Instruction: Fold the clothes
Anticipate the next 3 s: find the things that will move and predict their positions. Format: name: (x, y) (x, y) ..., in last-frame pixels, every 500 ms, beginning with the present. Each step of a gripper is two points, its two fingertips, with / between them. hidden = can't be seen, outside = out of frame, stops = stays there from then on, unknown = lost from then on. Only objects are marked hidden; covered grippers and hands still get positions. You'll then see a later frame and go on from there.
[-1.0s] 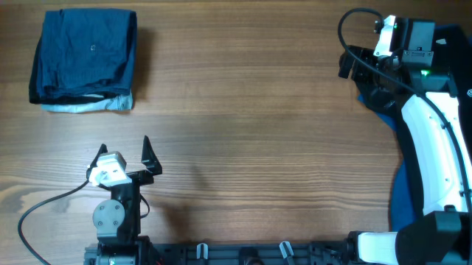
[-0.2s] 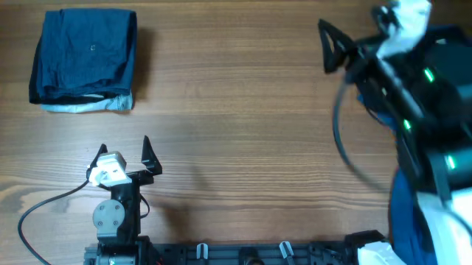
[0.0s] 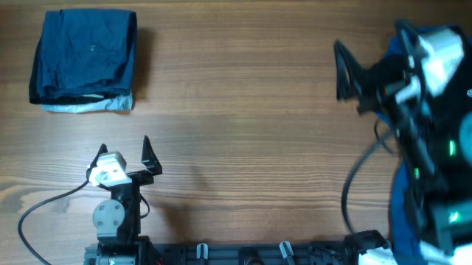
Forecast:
robot's right gripper: (339, 47)/(396, 25) (330, 120)/(378, 101) (329, 134)/(373, 121) (339, 133)/(382, 127) (341, 135)/(381, 134) stops

